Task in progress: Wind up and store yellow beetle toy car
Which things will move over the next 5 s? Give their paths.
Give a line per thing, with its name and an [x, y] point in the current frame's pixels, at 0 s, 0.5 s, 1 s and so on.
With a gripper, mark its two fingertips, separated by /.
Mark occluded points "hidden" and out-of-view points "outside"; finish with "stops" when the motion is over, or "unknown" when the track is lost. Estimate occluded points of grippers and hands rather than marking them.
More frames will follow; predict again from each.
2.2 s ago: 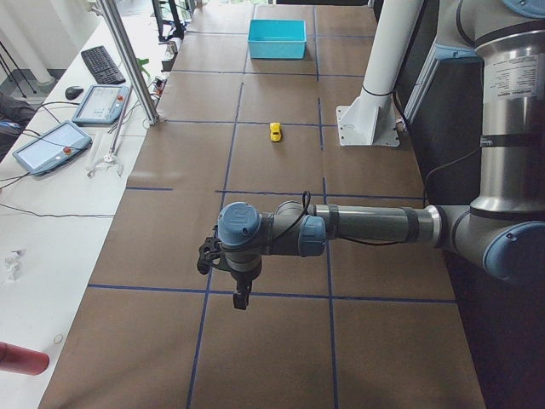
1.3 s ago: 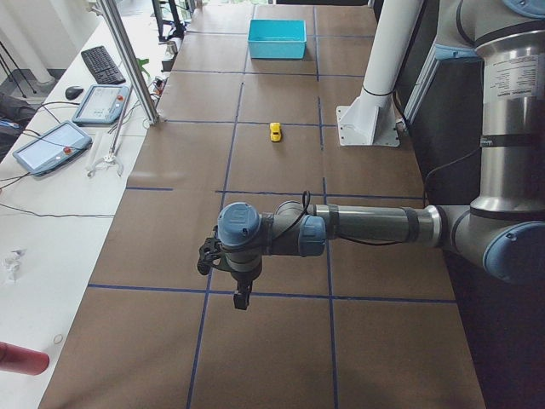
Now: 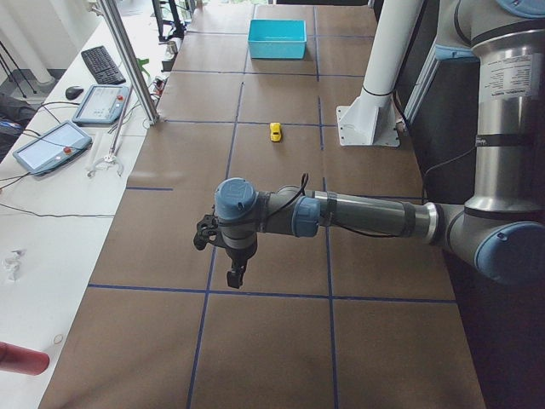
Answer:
robot's left gripper: [240, 284]/[250, 255] [248, 231]/[262, 208] [243, 181]/[262, 166] [247, 141]/[269, 135] [271, 125]/[293, 123] [267, 123]/[289, 125] [262, 120]/[283, 122] [265, 121]/[285, 123] stops

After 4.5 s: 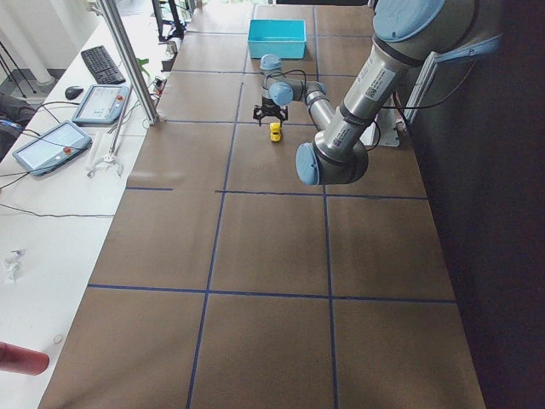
yellow beetle toy car: [275, 132] [275, 132] [275, 132] [275, 132] [275, 131] [274, 130] [274, 129] [273, 127] [272, 131] [271, 138] [271, 145]
robot's left gripper: [262, 125]/[280, 126] [266, 126]/[284, 126] [266, 126]/[285, 127] [266, 126]/[284, 126] [267, 127]/[284, 127] [270, 129]/[280, 129] [270, 125]/[280, 126] [268, 121]/[278, 122] [267, 124]/[277, 125] [267, 131]/[277, 133] [266, 140]/[276, 142]

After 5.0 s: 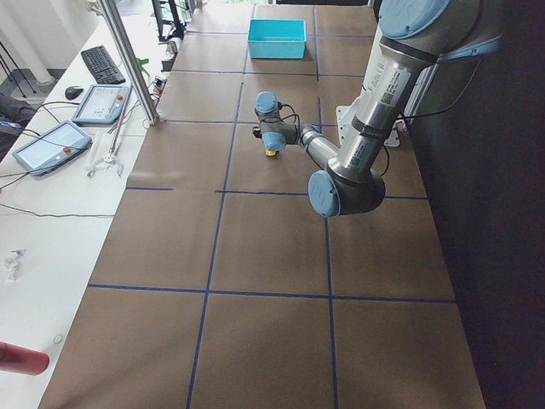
yellow beetle toy car: [271, 146] [271, 112] [271, 78] [270, 69] [270, 63] stops
robot's left gripper: [265, 141]/[277, 142] [261, 144]/[281, 146] [254, 148]/[274, 147] [248, 157]/[269, 150] [243, 171]/[263, 159] [230, 198]/[245, 179] [234, 235]/[243, 212] [249, 271]/[253, 243] [270, 295]/[269, 265] [274, 303]/[276, 271] [272, 300]/[276, 269]
robot's right gripper: [279, 2]/outside [279, 2]/outside [279, 2]/outside [279, 2]/outside outside outside [268, 10]/[258, 3] [269, 27]/[256, 23] [272, 40]/[256, 37] [273, 51]/[257, 51] [275, 57]/[259, 58]

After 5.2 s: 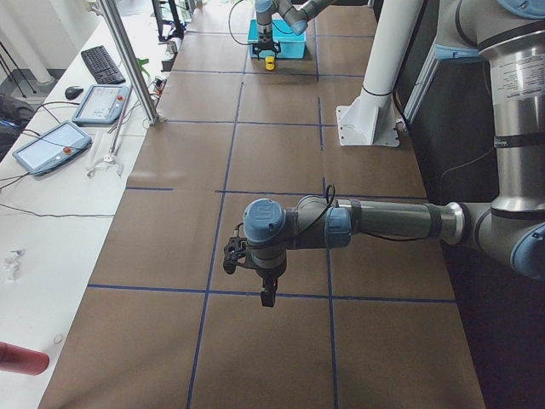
yellow beetle toy car: [270, 63] [269, 63] [268, 62] [270, 52] [275, 36] [278, 26] [278, 31] [278, 35] [277, 38] stops
robot's left gripper: [272, 301]/[277, 269] [269, 299]/[274, 268] [253, 289]/[260, 259] [250, 288]/[257, 258] stops
robot's right gripper: [275, 58]/[259, 59] [275, 59]/[260, 61] [274, 61]/[262, 62] [271, 58]/[263, 58] [274, 34]/[266, 34] [283, 26]/[275, 26] [281, 32]/[274, 32] [281, 37]/[274, 37] [281, 39]/[274, 40] stops

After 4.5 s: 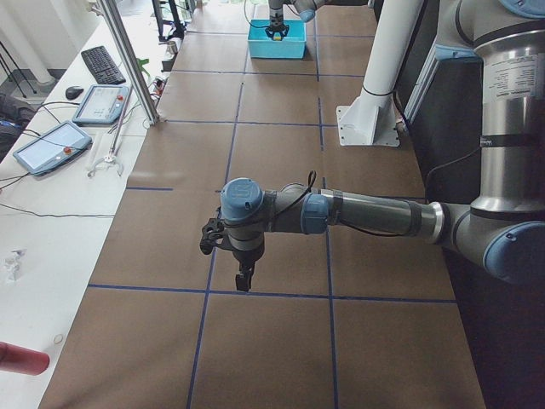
robot's right gripper: [281, 41]/[274, 41] [283, 41]/[272, 42] [285, 37]/[270, 37] [288, 23]/[273, 23] [288, 9]/[275, 6] outside outside stops

